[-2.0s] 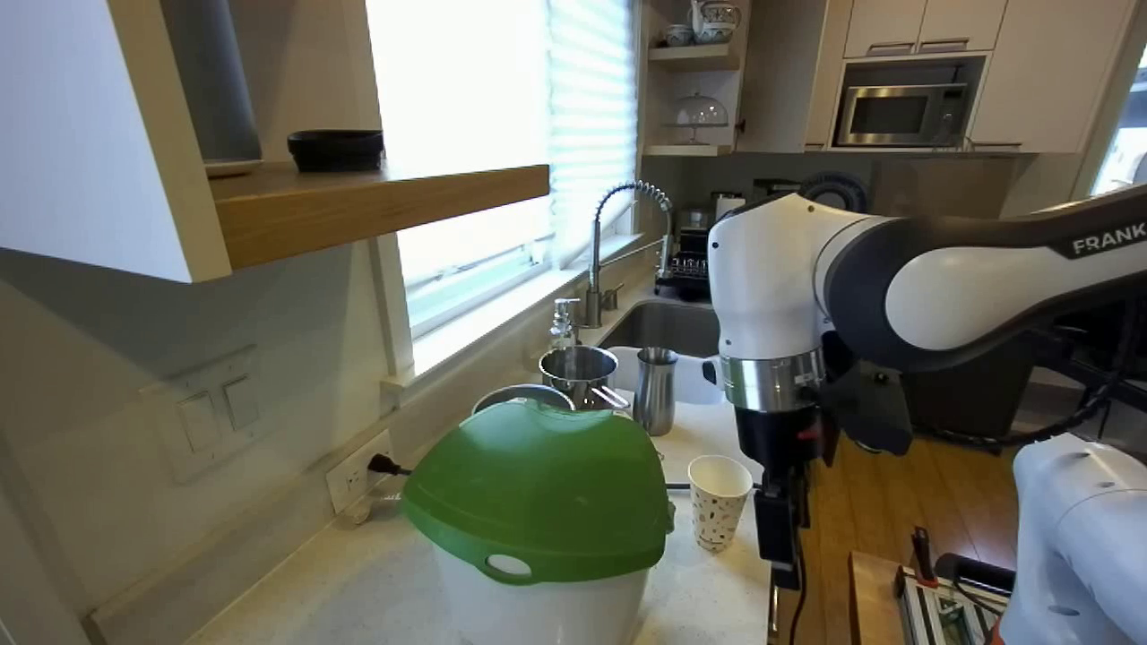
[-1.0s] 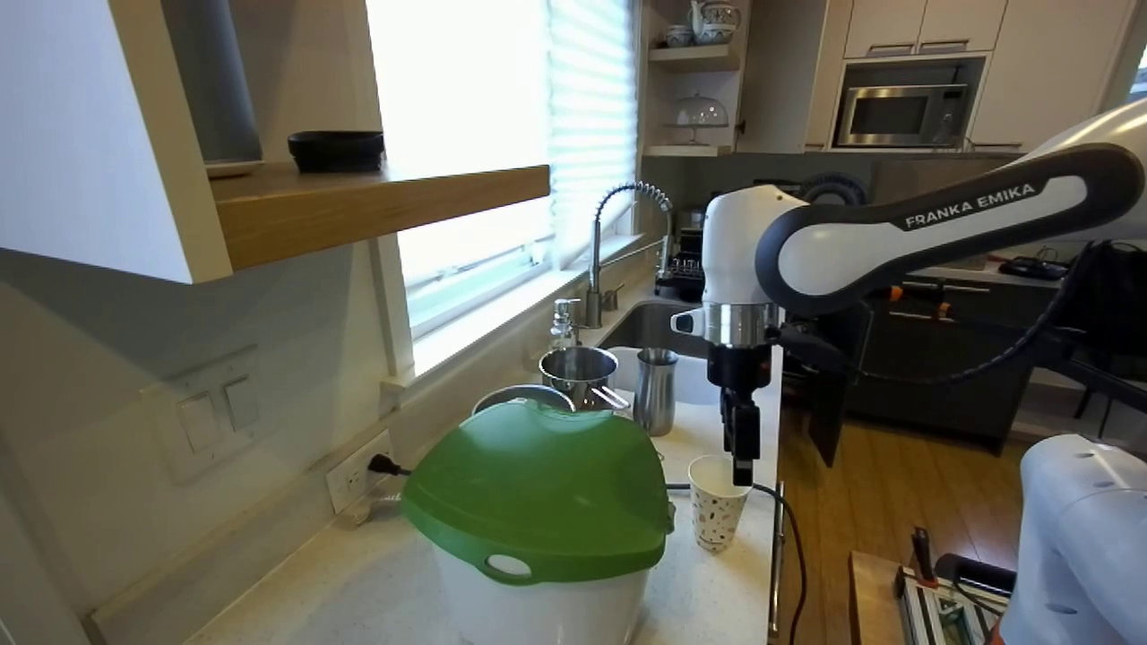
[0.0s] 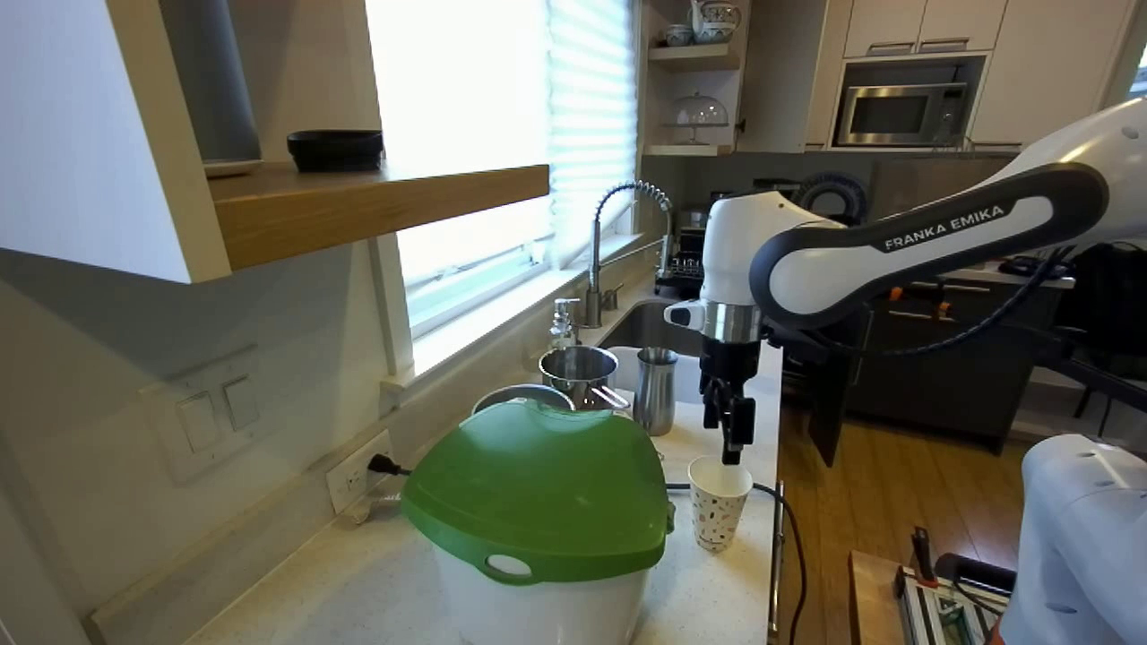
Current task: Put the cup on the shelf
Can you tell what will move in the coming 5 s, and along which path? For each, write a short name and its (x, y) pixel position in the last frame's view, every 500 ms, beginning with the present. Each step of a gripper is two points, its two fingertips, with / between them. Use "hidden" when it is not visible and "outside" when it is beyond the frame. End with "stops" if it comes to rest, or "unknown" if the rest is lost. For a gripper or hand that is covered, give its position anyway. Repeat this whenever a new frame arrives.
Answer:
speckled paper cup: (719, 502) (719, 502) (715, 499) (703, 491) (701, 433) (685, 371) (664, 312) (628, 220) (597, 157) (583, 127) (548, 84)
gripper: (711, 430)/(731, 463) (716, 445)/(732, 478) (705, 458)/(711, 480) (701, 471)/(701, 472) (699, 420)/(699, 421) (696, 339)/(696, 339) (680, 321)/(680, 321) (631, 206)/(631, 206) (595, 143)/(595, 142) (592, 135)/(592, 135) (566, 100)/(565, 100)

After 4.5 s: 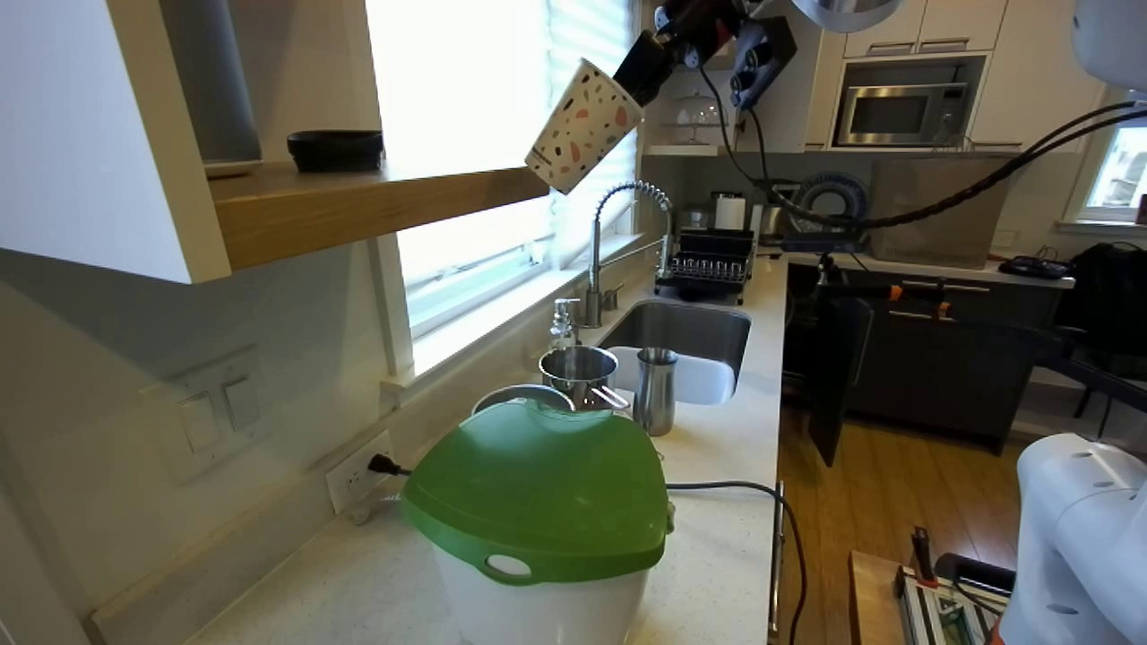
speckled paper cup: (582, 125) (546, 85) (504, 95) (479, 104) (450, 96) (435, 92) (416, 95) (421, 91) (439, 91) (451, 102) (457, 108)
gripper: (591, 132)/(591, 132) (563, 99)/(562, 99) (529, 106)/(525, 102) (520, 119)/(486, 90) (497, 112)/(443, 63) (463, 96)/(431, 67) (445, 58)/(444, 57) (445, 49)/(445, 48) (461, 46)/(460, 45) (489, 51)/(469, 33) (565, 21)/outside

